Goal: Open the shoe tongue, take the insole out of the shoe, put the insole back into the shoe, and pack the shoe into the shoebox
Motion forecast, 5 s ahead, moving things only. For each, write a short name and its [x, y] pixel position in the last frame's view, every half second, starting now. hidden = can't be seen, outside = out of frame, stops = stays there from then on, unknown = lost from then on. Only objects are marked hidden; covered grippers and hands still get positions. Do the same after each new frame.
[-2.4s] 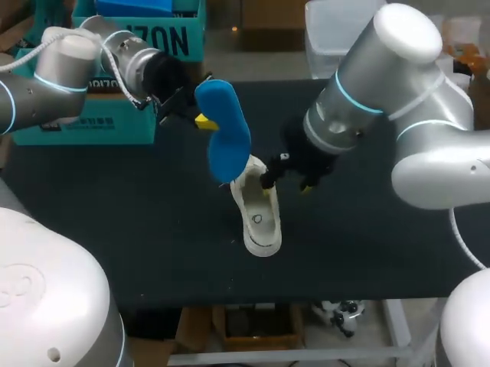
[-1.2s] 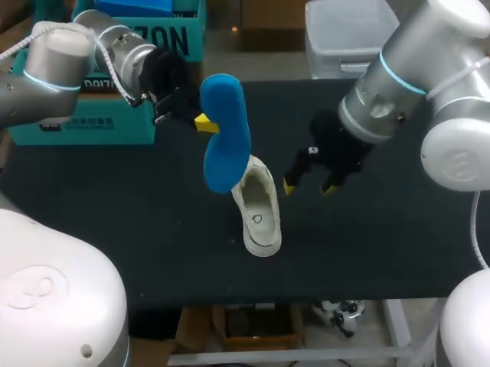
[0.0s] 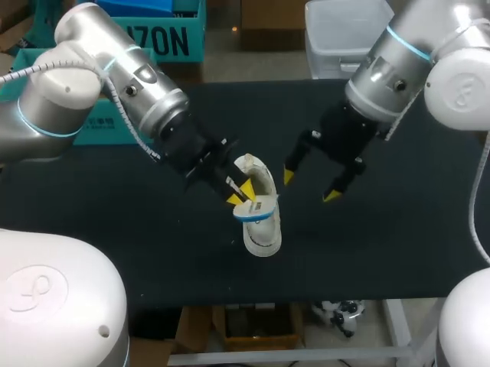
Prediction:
white and blue insole: [256, 211] [258, 216] [258, 222] [259, 227] [260, 231] [262, 233] [265, 234] [266, 237] [268, 240] stops
robot's left gripper: [247, 198] [247, 206] [250, 211] [248, 217] [252, 222] [255, 224] [255, 221] [238, 195] [224, 162] [219, 155] [218, 158]
robot's right gripper: [310, 187] [298, 190] [291, 208] [287, 213] [286, 212] [283, 214] [283, 215] [282, 217] [279, 220] stops

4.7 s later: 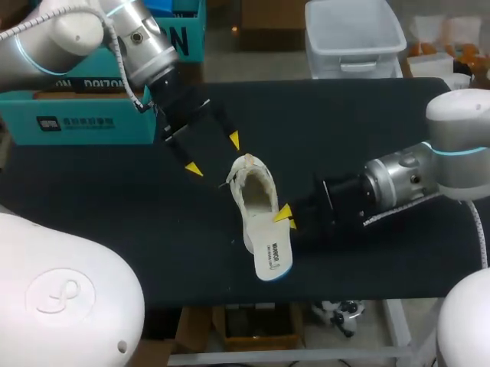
white and blue insole: [269, 243] [272, 242] [273, 239] [273, 236] [267, 232] [263, 231] [261, 227] [260, 220] stops
robot's left gripper: [218, 156] [219, 173] [222, 206] [229, 214] [232, 224] [240, 221] [242, 217] [244, 211] stops
robot's right gripper: [282, 223] [283, 220] [283, 219] [284, 215] [277, 215] stops

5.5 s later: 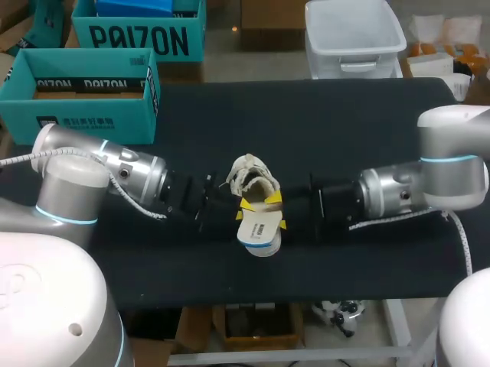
white and blue insole: [260, 219] [261, 218] [263, 218] [265, 218] [266, 213] stops
robot's left gripper: [248, 209] [250, 210] [251, 214] [251, 212] [251, 209] [253, 210] [253, 214] [252, 210] [252, 212] [253, 214] [255, 218]
robot's right gripper: [272, 214] [276, 217] [276, 220] [277, 219] [276, 214] [279, 219] [279, 221] [277, 216] [278, 217] [280, 219] [278, 223]

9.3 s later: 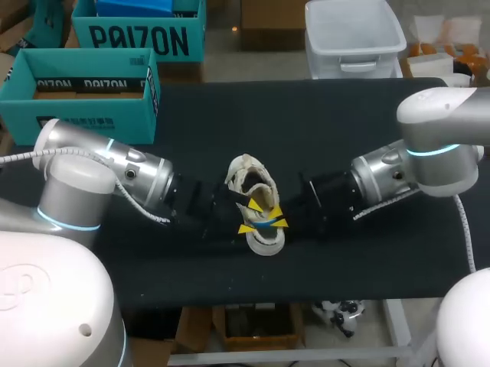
robot's left gripper: [253, 217] [229, 201] [218, 187] [188, 185] [179, 182] [180, 181] [179, 183] [173, 180] [169, 179] [173, 178] [187, 192]
robot's right gripper: [275, 221] [276, 223] [283, 217] [280, 206] [276, 218] [268, 226] [263, 222] [262, 223] [264, 232] [262, 225] [293, 205]

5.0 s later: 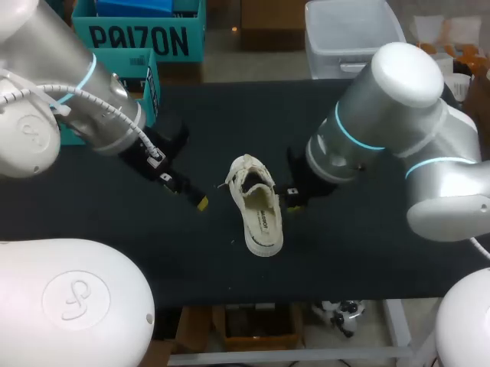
white and black canvas shoe: [256, 205] [256, 205] [256, 205] [256, 205] [256, 205] [256, 205] [254, 202] [248, 195] [242, 187] [227, 172] [211, 148]
white and blue insole: [258, 208] [258, 208] [258, 208] [258, 208] [258, 208] [258, 208] [255, 205] [249, 198] [242, 191] [224, 178] [207, 154]
robot's left gripper: [187, 192] [211, 207] [219, 208] [219, 207] [234, 207] [241, 199] [245, 193] [239, 183] [231, 169] [214, 151] [200, 123]
robot's right gripper: [293, 205] [331, 194] [333, 189] [336, 182] [346, 173] [351, 169] [354, 166] [349, 155] [349, 152] [353, 145] [356, 146]

